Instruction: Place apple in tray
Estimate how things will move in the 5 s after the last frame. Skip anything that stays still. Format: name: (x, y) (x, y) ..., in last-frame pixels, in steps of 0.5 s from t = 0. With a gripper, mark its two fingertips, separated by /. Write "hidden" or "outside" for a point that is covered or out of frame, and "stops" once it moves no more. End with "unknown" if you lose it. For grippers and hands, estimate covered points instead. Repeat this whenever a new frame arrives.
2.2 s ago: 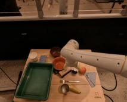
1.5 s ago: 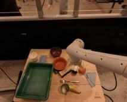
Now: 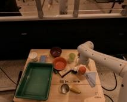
red-orange apple: (82, 70) (83, 70) (82, 70) (78, 68) (75, 66) (71, 64) (68, 63) (65, 64) (63, 64) (60, 65) (58, 66)
robot's right gripper: (89, 71)/(76, 67) (87, 72)/(81, 70) (84, 72)/(84, 71) (83, 68)/(82, 68) (78, 65)/(77, 65) (72, 63)/(71, 63) (67, 65)/(66, 65) (62, 66)/(61, 66) (56, 67)/(55, 67) (53, 68)/(53, 68) (50, 69)/(49, 70)

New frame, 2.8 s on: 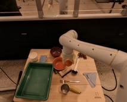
red-orange apple: (69, 63) (66, 63) (64, 64) (61, 65) (59, 66) (57, 66) (54, 67) (52, 68) (49, 69) (47, 69) (45, 70)
robot's right gripper: (68, 64)/(67, 64) (63, 66)/(62, 66) (59, 67)/(58, 67) (54, 68)/(53, 68) (52, 69)/(51, 69) (49, 70)/(48, 70) (46, 71)/(45, 71) (44, 72)/(43, 72) (44, 72)/(42, 72) (44, 72)/(42, 73) (44, 72)/(40, 73)

